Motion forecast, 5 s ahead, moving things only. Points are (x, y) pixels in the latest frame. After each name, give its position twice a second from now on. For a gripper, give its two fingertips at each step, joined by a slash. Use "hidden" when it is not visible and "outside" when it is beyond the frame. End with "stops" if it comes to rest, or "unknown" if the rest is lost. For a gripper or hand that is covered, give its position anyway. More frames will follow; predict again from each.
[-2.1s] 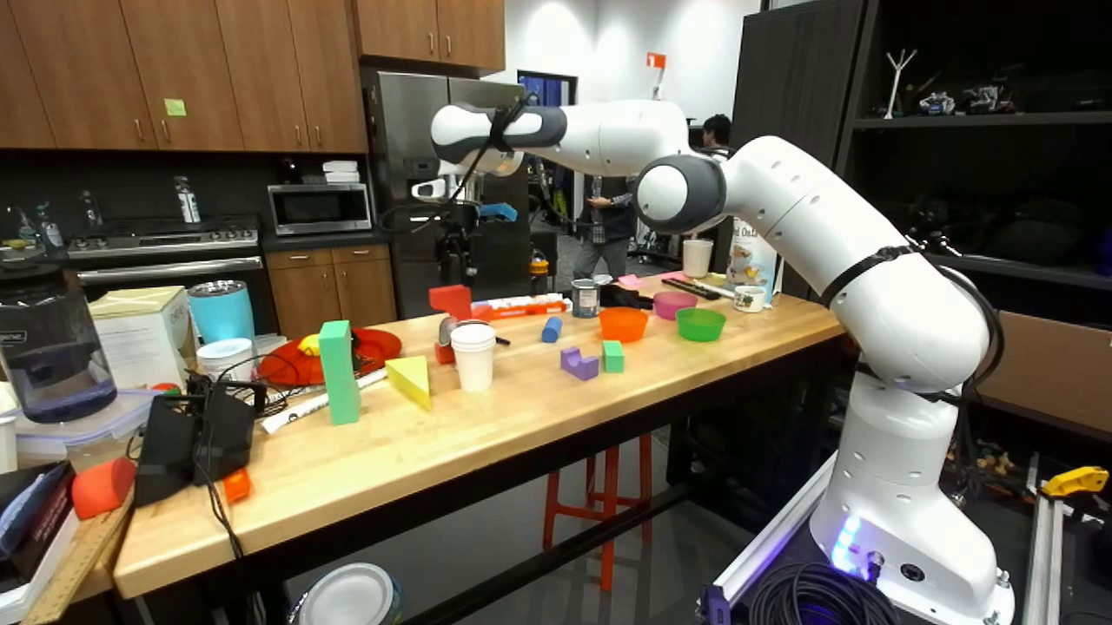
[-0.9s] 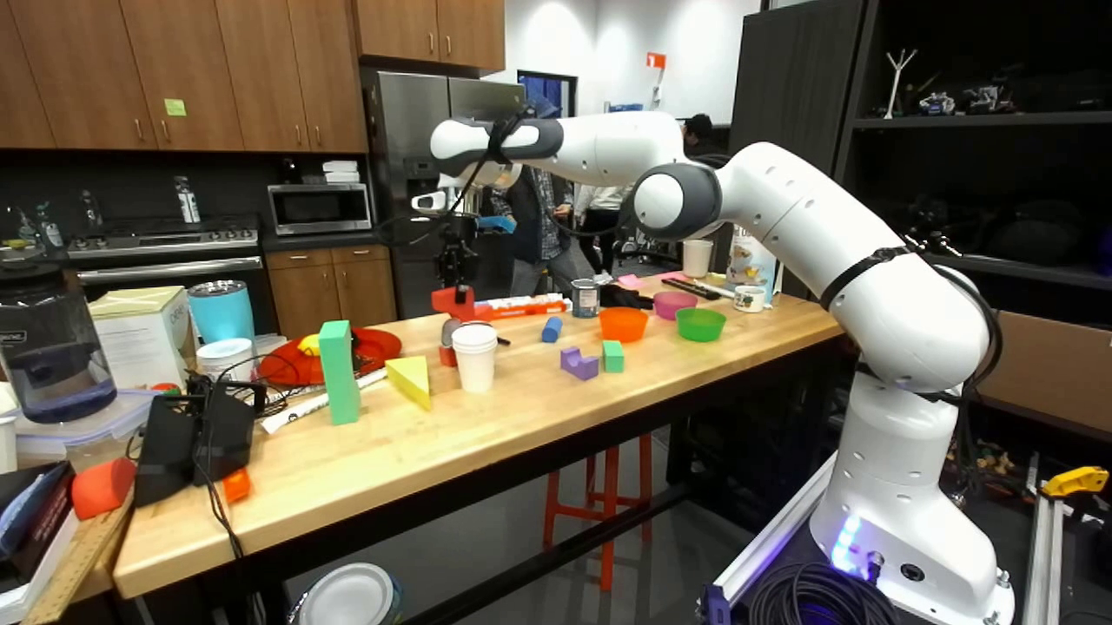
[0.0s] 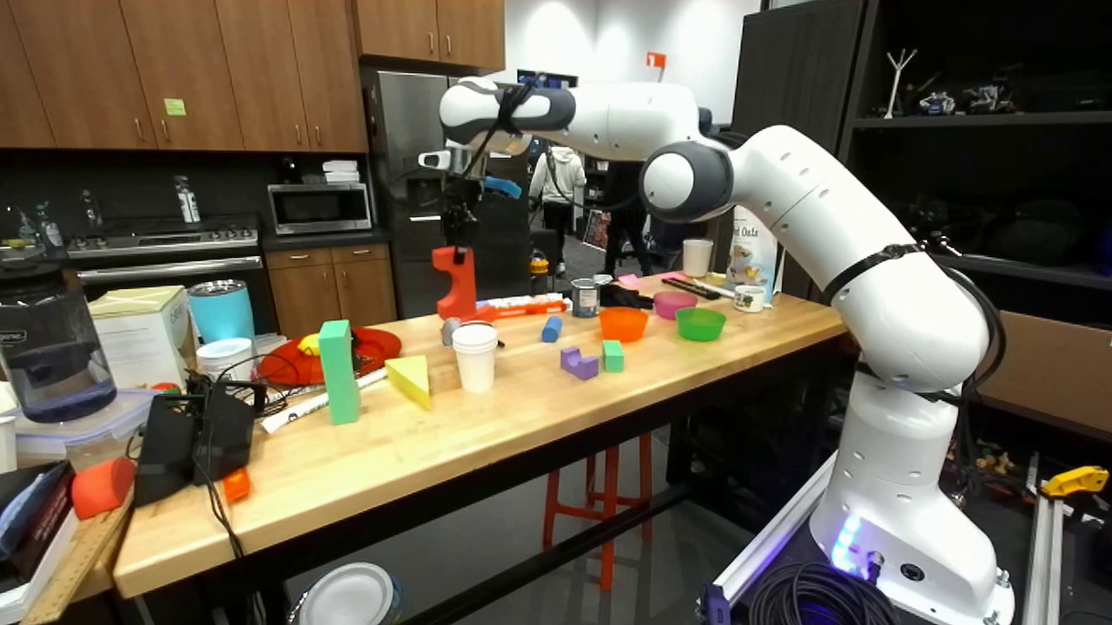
red arch block: (455, 283) (460, 262) (457, 286) (466, 309) (476, 332) (524, 345) (552, 337) (569, 319) (631, 250) (668, 258) (662, 304)
white paper cup: (474, 358) (474, 358) (474, 358) (473, 367) (473, 377) (466, 383) stops
open tin can: (473, 352) (473, 352) (473, 352) (476, 357) (480, 361) (487, 369) stops
gripper: (451, 259)/(459, 263) (457, 236)/(462, 240) (455, 262)/(457, 268) (461, 305)/(461, 313) (478, 311)/(476, 321) (548, 331)/(546, 342) (581, 331)/(579, 342) (592, 303)/(592, 315) (649, 230)/(651, 241) (693, 233)/(693, 245) (686, 284)/(683, 297)

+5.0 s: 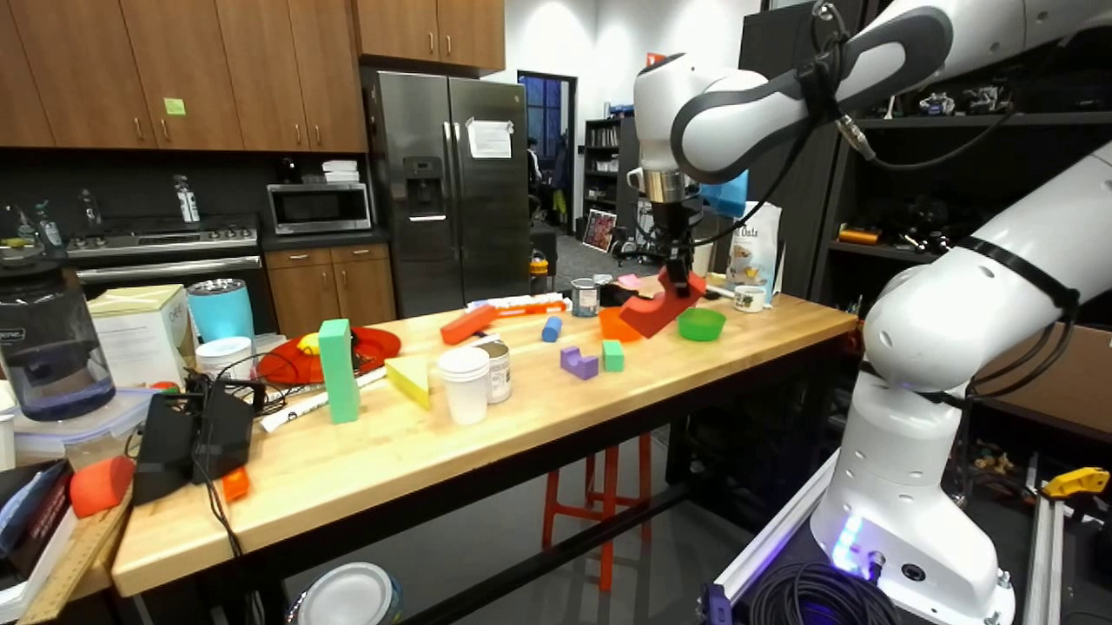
red arch block: (662, 304) (640, 303) (591, 297) (552, 315) (513, 333) (489, 343) (485, 347) (481, 360) stops
gripper: (686, 284)/(683, 297) (666, 287)/(663, 300) (614, 285)/(612, 298) (565, 310)/(562, 322) (531, 333)/(529, 344) (507, 342)/(506, 351) (503, 347)/(502, 356) (502, 341)/(501, 356) (516, 331)/(516, 350) (562, 299)/(563, 322) (606, 281)/(603, 307)

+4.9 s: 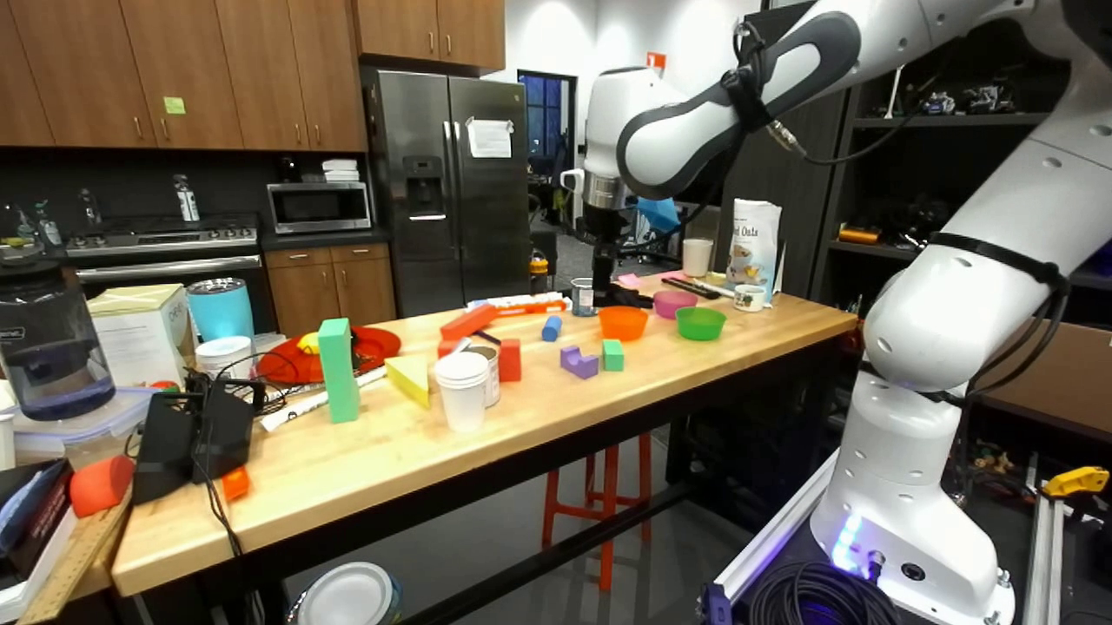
gripper: (600, 282)/(598, 307) (627, 272)/(624, 303) (608, 278)/(611, 313) (579, 294)/(591, 337) (532, 311)/(543, 355) (500, 338)/(517, 381) (499, 352)/(519, 392) (508, 330)/(528, 364) (499, 315)/(522, 345) (489, 323)/(521, 350) (484, 339)/(519, 362)

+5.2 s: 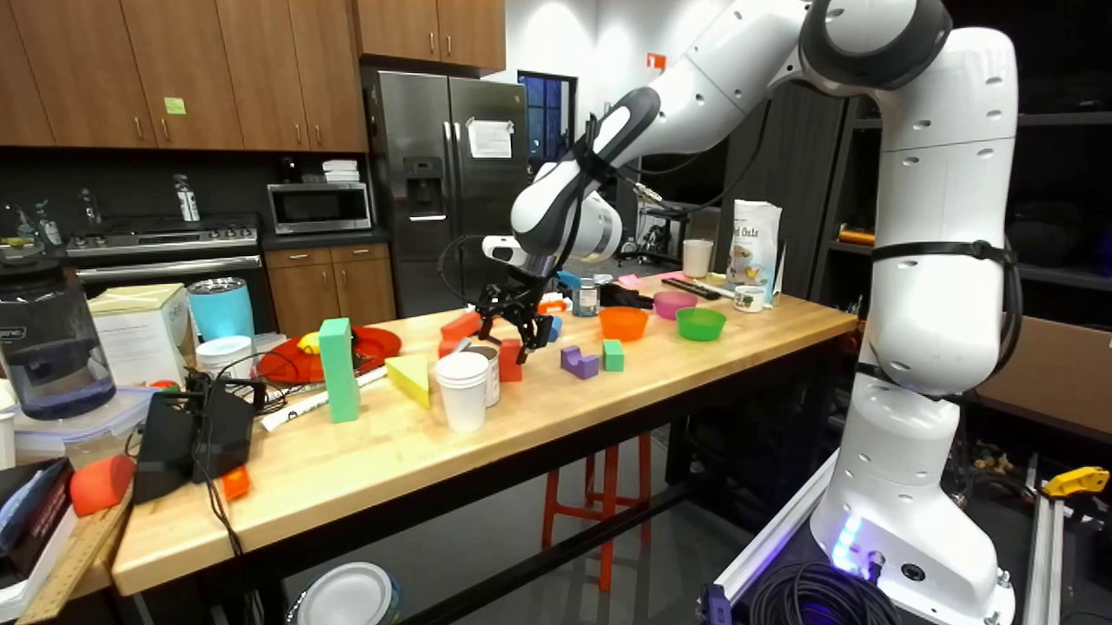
red arch block: (481, 361) (481, 361) (481, 361) (482, 361) (483, 362) (485, 363) (489, 361) (519, 346) (558, 326) (580, 344) (573, 347)
gripper: (484, 342)/(518, 364) (483, 347)/(514, 368) (481, 348)/(505, 370) (486, 358)/(506, 378) (487, 362)/(497, 374) (488, 364)/(493, 371) (492, 361)/(494, 368) (525, 342)/(524, 351) (565, 323)/(561, 333) (588, 340)/(582, 351) (581, 343)/(575, 354)

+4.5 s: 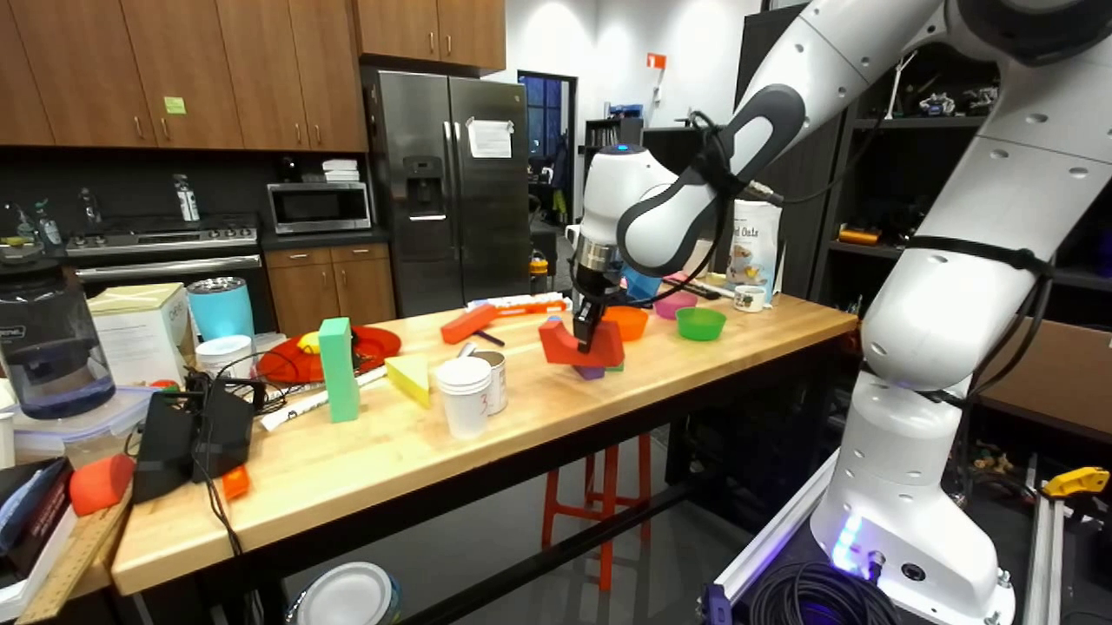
red arch block: (582, 345) (573, 347) (566, 347) (545, 357) (536, 365) (550, 367) (565, 361) (567, 353) (569, 345) stops
gripper: (589, 342)/(583, 352) (580, 343)/(575, 354) (574, 344)/(568, 355) (552, 355)/(548, 363) (539, 365)/(536, 371) (558, 365)/(551, 371) (583, 364)/(575, 369) (579, 354)/(573, 358) (578, 346)/(569, 349) stops

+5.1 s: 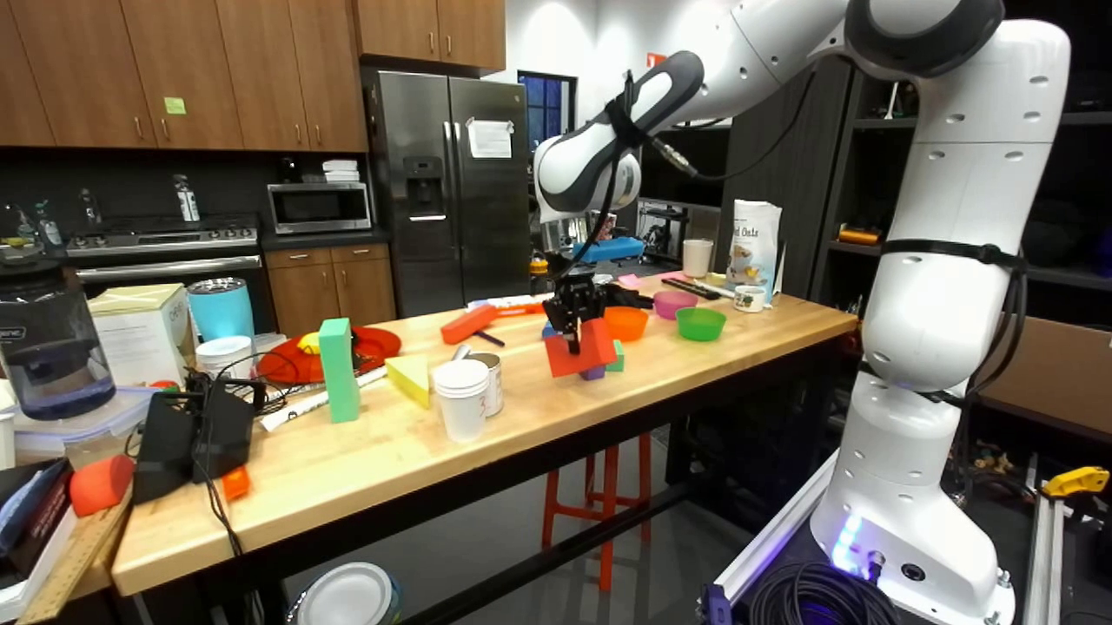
red arch block: (580, 349) (602, 357) (573, 359) (540, 361) (532, 367) (530, 374) (533, 376) stops
gripper: (590, 350)/(576, 355) (612, 360)/(597, 364) (590, 356)/(577, 361) (546, 359)/(540, 363) (525, 374)/(524, 376) (534, 377)/(533, 377) (546, 373)/(542, 374) (562, 361)/(553, 362) (580, 344)/(565, 346) (616, 358)/(592, 355) (636, 350)/(602, 349)

